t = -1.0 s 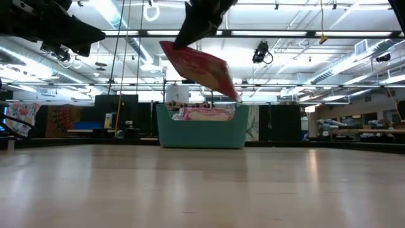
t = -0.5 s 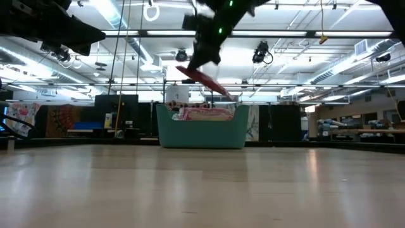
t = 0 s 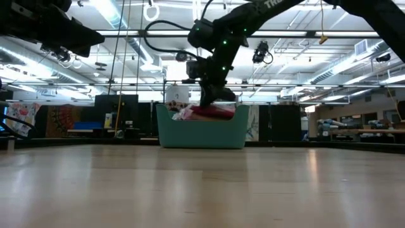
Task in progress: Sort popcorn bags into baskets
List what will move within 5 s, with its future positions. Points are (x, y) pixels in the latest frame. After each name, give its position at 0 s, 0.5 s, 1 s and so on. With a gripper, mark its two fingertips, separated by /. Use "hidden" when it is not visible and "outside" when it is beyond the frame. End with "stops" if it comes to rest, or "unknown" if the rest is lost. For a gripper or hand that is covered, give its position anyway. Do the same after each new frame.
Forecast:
robot's left gripper: (105, 40)/(102, 38) (105, 40)/(102, 38) (105, 39)/(102, 37) (90, 24)/(86, 21) (89, 29)/(85, 26) stops
robot's right gripper: (200, 108)/(200, 107) (205, 111)/(203, 106) (201, 78)/(203, 75) (222, 64)/(227, 67) (256, 68)/(259, 76) (290, 75)/(291, 84) (301, 70)/(302, 78) (301, 63)/(303, 71) stops

